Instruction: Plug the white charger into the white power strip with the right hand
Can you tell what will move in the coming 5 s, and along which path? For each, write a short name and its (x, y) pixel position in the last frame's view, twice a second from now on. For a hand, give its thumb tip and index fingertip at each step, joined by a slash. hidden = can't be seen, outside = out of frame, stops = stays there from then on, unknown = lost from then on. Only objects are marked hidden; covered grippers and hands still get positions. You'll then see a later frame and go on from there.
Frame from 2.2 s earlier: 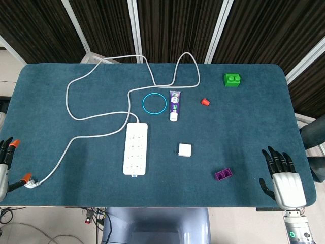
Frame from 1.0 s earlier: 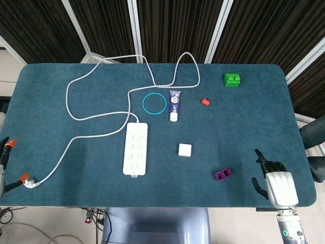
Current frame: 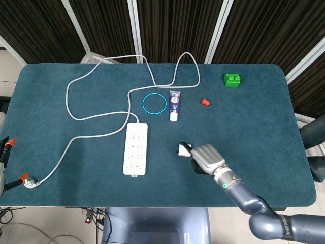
white charger: (185, 150) (185, 150) (185, 150) (185, 150) (185, 150) (185, 150) (185, 150) (185, 148) (185, 145) stops
right robot hand: (193, 160)/(180, 143) (183, 159)/(173, 143) (190, 158)/(181, 144) (195, 158)/(186, 145) (195, 158)/(187, 145) (195, 159)/(186, 146) (194, 159)/(185, 146) (194, 157)/(185, 143) (194, 154)/(185, 140) (192, 149)/(185, 136) (191, 140)/(186, 125)

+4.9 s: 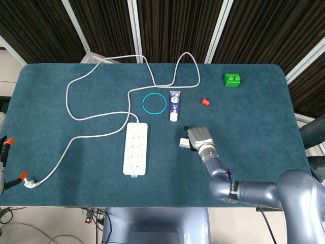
white charger: (186, 143) (186, 143) (186, 143) (186, 143) (186, 143) (186, 143) (185, 143) (182, 142) (178, 141) stops
right robot hand: (190, 142)/(185, 128) (196, 134)/(190, 115) (202, 143)/(195, 122) (206, 162)/(197, 142) (202, 164)/(194, 145) (203, 162)/(196, 143) (201, 161)/(194, 143) (197, 160)/(189, 143) (191, 156)/(183, 138) (187, 153)/(181, 128) (185, 154)/(184, 123)

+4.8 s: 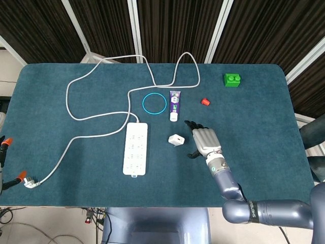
white charger: (176, 140) (176, 140) (176, 140) (176, 140) (176, 140) (176, 140) (174, 139) (171, 135) (159, 138) (147, 137) (144, 135)
right robot hand: (188, 155)/(185, 121) (180, 154)/(181, 125) (177, 146)/(180, 126) (174, 145)/(177, 129) (175, 144)/(178, 131) (175, 144)/(178, 133) (174, 143)/(176, 132) (171, 140)/(172, 129) (161, 142)/(160, 131) (150, 143)/(148, 131) (147, 141)/(144, 129)

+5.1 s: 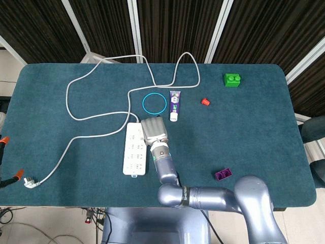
right robot hand: (146, 140)/(144, 128) (144, 139)/(141, 127) (142, 141)/(140, 129) (143, 141)/(141, 129) (144, 141)/(141, 129) (144, 141)/(142, 129) (143, 142)/(141, 129) (140, 142)/(137, 130) (138, 142)/(133, 131) (140, 141)/(136, 129) (141, 142)/(138, 130)

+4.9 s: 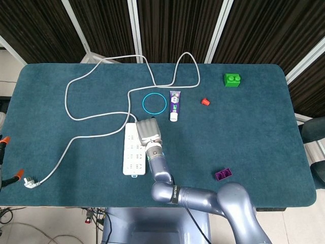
right robot hand: (142, 142)/(139, 130) (137, 144)/(134, 132) (137, 145)/(131, 125) (141, 143)/(135, 117) (154, 144)/(146, 120) (157, 151)/(146, 128) (154, 157)/(141, 134) (148, 158)/(136, 136) (146, 158)/(135, 135) (144, 159)/(133, 136) (142, 159)/(131, 137)

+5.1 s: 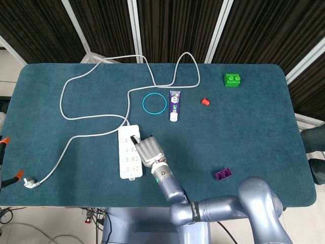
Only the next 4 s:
right robot hand: (142, 159)/(131, 137) (141, 160)/(129, 138) (141, 159)/(129, 136) (141, 159)/(129, 136) (142, 160)/(131, 137) (143, 160)/(132, 137) (141, 148)/(136, 131) (168, 131)/(164, 103) (215, 156)/(213, 129)

